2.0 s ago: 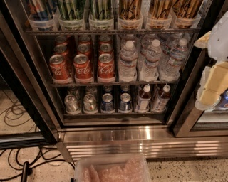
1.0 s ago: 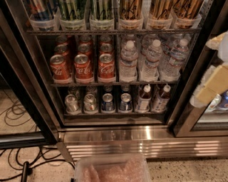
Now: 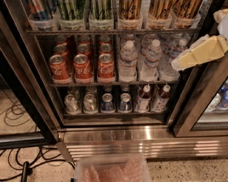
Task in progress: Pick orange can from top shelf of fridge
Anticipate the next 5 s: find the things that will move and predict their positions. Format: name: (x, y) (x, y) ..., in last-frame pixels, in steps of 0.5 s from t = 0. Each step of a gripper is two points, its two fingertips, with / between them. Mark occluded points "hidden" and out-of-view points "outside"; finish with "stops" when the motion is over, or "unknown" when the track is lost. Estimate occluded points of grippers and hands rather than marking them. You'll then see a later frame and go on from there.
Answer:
gripper: (175, 65)/(215, 15) (173, 64)/(215, 15) (166, 56)/(213, 13) (157, 47)/(210, 11) (154, 40)/(210, 12) (156, 39)/(210, 12) (159, 38)/(208, 14) (158, 38)/(205, 13) (158, 35)/(205, 12) (159, 32)/(207, 10) (166, 27)/(202, 12)

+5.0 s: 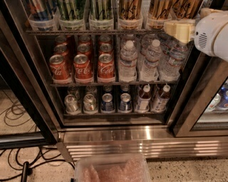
gripper: (166, 27)/(202, 12) (165, 27)/(202, 12) (163, 27)/(206, 10) (163, 25)/(206, 9) (166, 24)/(207, 9) (172, 19)/(208, 7) (171, 12)/(206, 3) (172, 11)/(205, 2) (172, 10)/(203, 3) (173, 10)/(201, 3) (173, 7)/(200, 2)

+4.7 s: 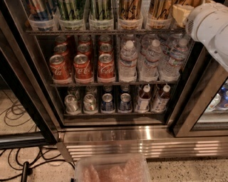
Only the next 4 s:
orange LaCroix can: (187, 8) (187, 5) (187, 1) (188, 5) (189, 12) (187, 18) (185, 23) (175, 31) (148, 47)
gripper: (173, 10)/(201, 3) (173, 5)/(200, 2) (173, 0)/(199, 0) (174, 1)/(199, 0) (176, 12)/(198, 2) (173, 20)/(194, 8) (170, 26)/(191, 12) (159, 37)/(180, 21) (133, 57)/(154, 36)

